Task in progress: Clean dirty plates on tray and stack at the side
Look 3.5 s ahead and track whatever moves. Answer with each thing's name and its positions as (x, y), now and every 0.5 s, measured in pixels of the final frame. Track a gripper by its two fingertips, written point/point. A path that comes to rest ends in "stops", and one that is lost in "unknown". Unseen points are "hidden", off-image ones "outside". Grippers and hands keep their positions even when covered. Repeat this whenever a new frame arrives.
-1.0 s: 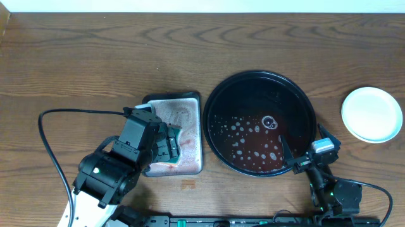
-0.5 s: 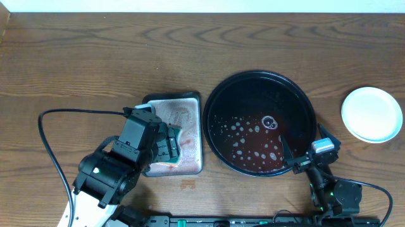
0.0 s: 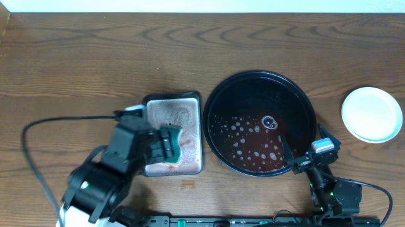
robot's left gripper: (141, 137)/(169, 132) (108, 121)/(136, 117) (111, 122)/(139, 123) (118, 126)/(144, 126) (118, 130)/(144, 129) stops

